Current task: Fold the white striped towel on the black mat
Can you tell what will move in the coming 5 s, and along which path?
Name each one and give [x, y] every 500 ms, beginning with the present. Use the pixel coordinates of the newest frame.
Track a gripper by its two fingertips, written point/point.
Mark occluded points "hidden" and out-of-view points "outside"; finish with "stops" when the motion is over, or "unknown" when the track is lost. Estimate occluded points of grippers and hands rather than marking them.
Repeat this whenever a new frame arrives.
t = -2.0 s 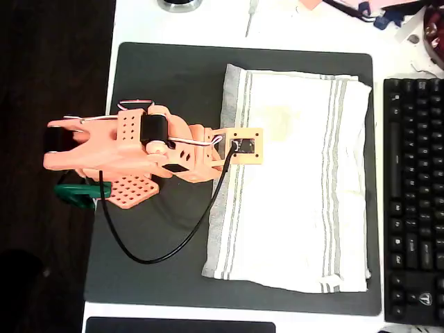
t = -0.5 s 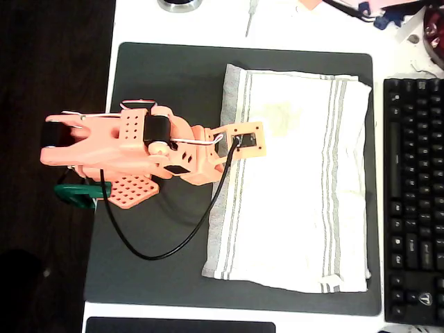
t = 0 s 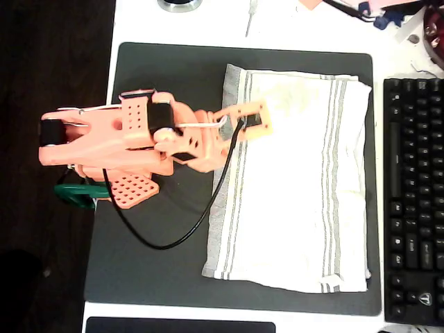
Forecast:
orange robot gripper: [234, 140]/[229, 142] [259, 98]/[253, 100] [289, 63]/[281, 64] [303, 61]/[288, 60] [306, 65]/[288, 64] [306, 71]/[287, 69] [303, 77]/[286, 74] [299, 77]/[284, 74] [301, 72]/[284, 69] [301, 74]/[286, 71] [297, 74]/[287, 71]

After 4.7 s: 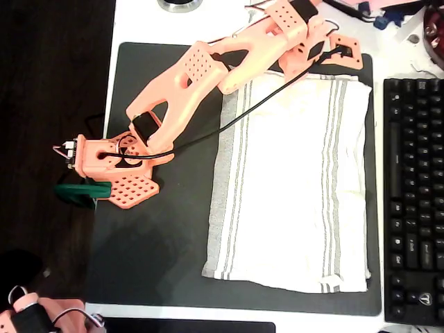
white striped towel: [290, 180] [290, 176] [289, 168] [288, 156] [288, 153] [289, 175] [288, 203] [287, 207] stops
orange robot gripper: [300, 77]/[287, 74] [295, 72]/[287, 70] [292, 62]/[287, 61] [296, 47]/[291, 46] [301, 56]/[296, 56] [304, 118]/[299, 117] [300, 203]/[296, 200] [297, 217]/[289, 211] [286, 202]/[275, 196] [261, 172]/[253, 170] [239, 157]/[233, 156]

